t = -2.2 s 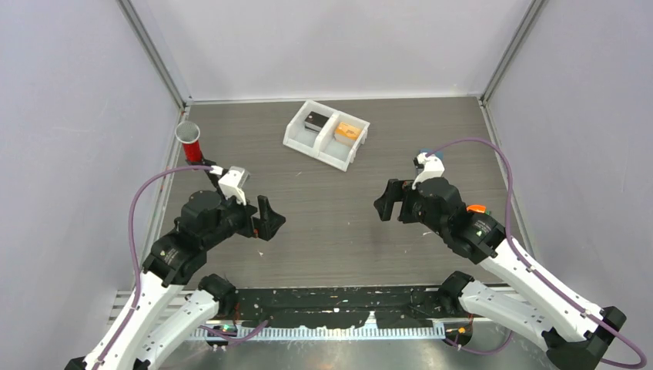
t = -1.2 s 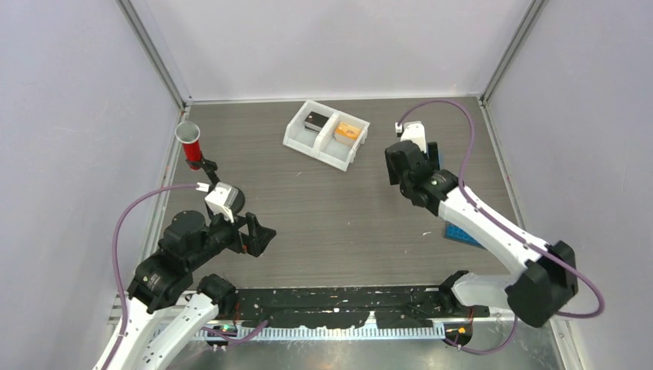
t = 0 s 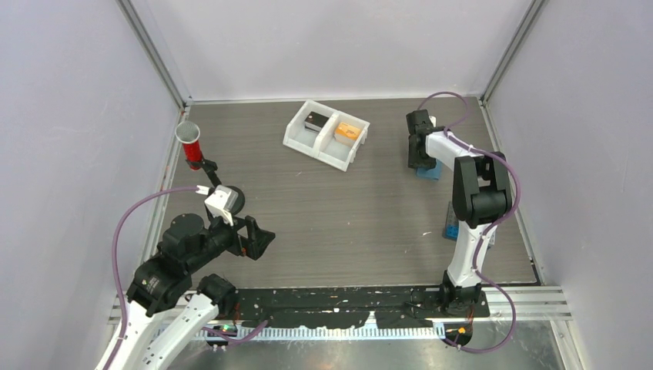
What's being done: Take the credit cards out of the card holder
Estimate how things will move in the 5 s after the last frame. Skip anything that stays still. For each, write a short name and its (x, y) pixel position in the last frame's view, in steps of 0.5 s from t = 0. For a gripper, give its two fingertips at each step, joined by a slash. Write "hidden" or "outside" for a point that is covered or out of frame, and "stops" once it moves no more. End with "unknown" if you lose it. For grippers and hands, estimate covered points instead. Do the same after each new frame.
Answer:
blue card holder: (430, 164) (424, 176) (412, 196) (378, 229) (372, 234) (372, 234) (370, 234) (364, 236) (362, 239) stops
robot's left gripper: (248, 221)/(275, 232) (248, 221)/(275, 232) (246, 220)/(274, 231) (247, 222)/(274, 231) (270, 230)/(294, 235) (302, 231)/(323, 235) (315, 233)/(334, 236) (321, 237)/(337, 237) (347, 231)/(363, 231) (354, 241)/(367, 241) (359, 242)/(361, 242)
robot's right gripper: (417, 168)/(427, 168) (423, 172)/(424, 172) (403, 200)/(404, 200) (367, 238)/(369, 238) (370, 227)/(383, 225) (379, 230)/(392, 229) (376, 234)/(379, 234) (373, 237)/(374, 237) (370, 240)/(371, 241) stops

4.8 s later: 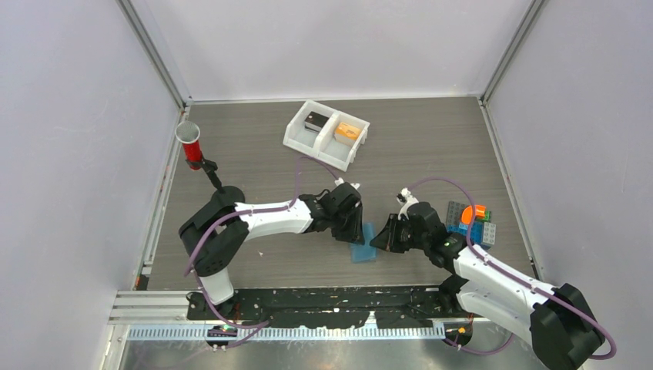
blue card holder: (363, 242) (364, 243) (365, 243) (364, 245) (362, 246) (363, 246) (363, 246) (359, 245) (354, 245) (350, 247) (349, 248)
robot's left gripper: (358, 242)/(363, 242) (359, 243)/(359, 243) (348, 244)/(349, 244) (345, 247)/(345, 247) (343, 250)/(344, 250) (342, 250)/(343, 250) (336, 251)/(336, 251) (323, 251)/(323, 251) stops
robot's right gripper: (372, 243)/(373, 243) (373, 244)/(374, 244) (371, 239)/(380, 239) (359, 244)/(384, 240) (352, 247)/(379, 240) (355, 246)/(383, 239) (361, 238)/(390, 230) (377, 230)/(404, 226) (379, 231)/(398, 228) (363, 230)/(380, 226) (341, 244)/(367, 237)

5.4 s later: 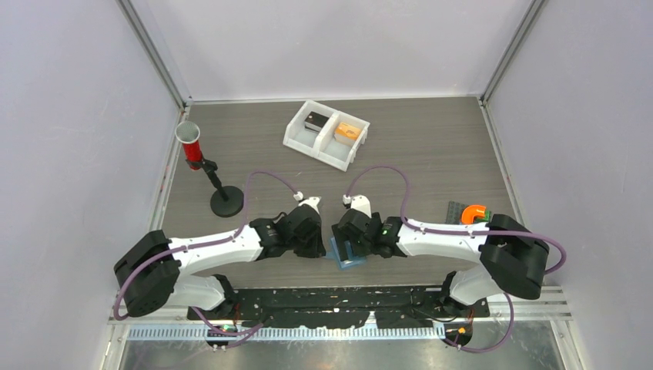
robot's right gripper: (342, 251)/(369, 243) (338, 249)/(366, 241) (344, 240)/(369, 234) (359, 239)/(382, 235) (373, 240)/(389, 237) (350, 232)/(363, 229) (340, 244)/(369, 236) (334, 248)/(362, 240) stops

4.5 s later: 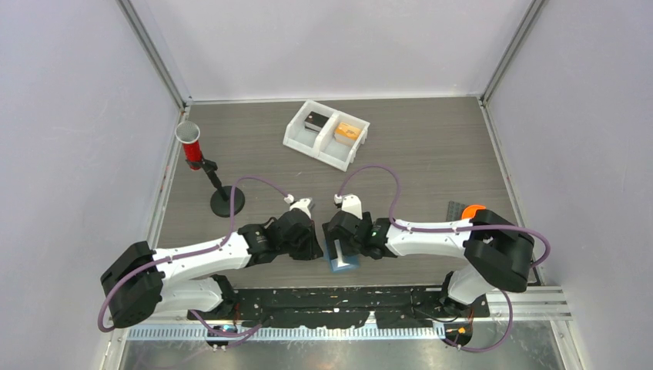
blue card holder: (342, 253) (342, 253) (342, 254) (348, 254) (347, 254) (343, 255) (342, 256) (342, 256) (342, 258) (343, 263) (341, 270)
robot's right gripper: (332, 249)/(359, 241) (330, 248)/(358, 240) (342, 245)/(366, 239) (358, 242)/(378, 238) (348, 248)/(376, 241) (336, 249)/(364, 244) (333, 246)/(361, 243) (331, 246)/(359, 242) (334, 245)/(358, 241) (341, 246)/(363, 242) (346, 254)/(368, 249)

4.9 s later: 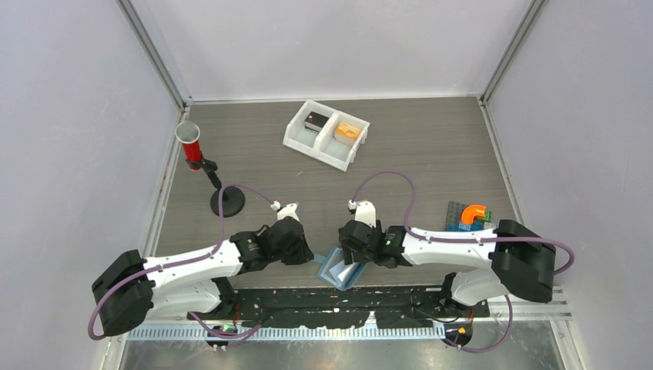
blue card holder: (342, 269) (333, 278) (325, 284) (322, 284) (319, 283) (315, 282) (316, 281) (313, 279) (312, 271) (316, 260) (322, 259)
robot's left gripper: (311, 255)/(311, 255) (308, 255)/(309, 254) (307, 254)/(308, 254) (305, 254)/(305, 254) (304, 254)/(305, 254) (304, 254)/(305, 253) (305, 253)/(306, 253) (306, 248)/(307, 248) (304, 236)/(305, 235) (299, 230)/(300, 230) (290, 237)/(296, 235)
robot's right gripper: (347, 253)/(368, 248) (345, 271)/(363, 263) (341, 287)/(357, 278) (337, 288)/(347, 287) (338, 287)/(348, 289) (330, 286)/(341, 290) (322, 285)/(334, 283) (322, 290)/(333, 286) (323, 283)/(334, 278) (327, 260)/(338, 255) (333, 254)/(342, 248)

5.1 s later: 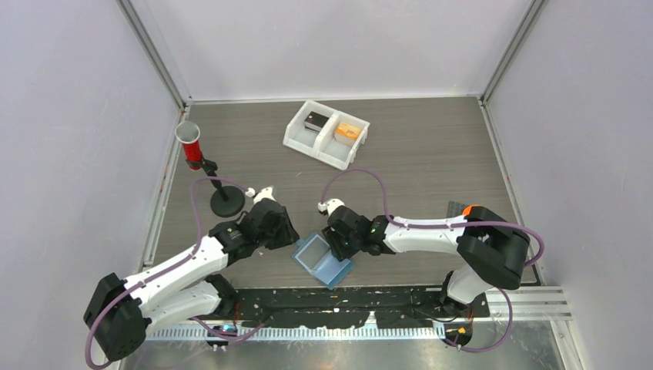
blue card holder: (323, 260) (331, 253) (336, 250) stops
robot's left gripper: (289, 238)/(297, 236) (291, 245)/(307, 242) (297, 245)/(313, 243) (305, 243)/(306, 243) (304, 242)/(305, 241) (297, 240)/(313, 238) (302, 234)/(319, 234) (309, 236)/(311, 236) (300, 249)/(300, 248) stops
robot's right gripper: (335, 252)/(343, 246) (342, 241)/(347, 236) (342, 238)/(346, 233) (343, 235)/(352, 226) (332, 231)/(339, 227) (345, 252)/(352, 249) (348, 247)/(354, 245) (350, 245)/(356, 242) (344, 234)/(355, 230) (327, 237)/(342, 231) (316, 252)/(340, 245)

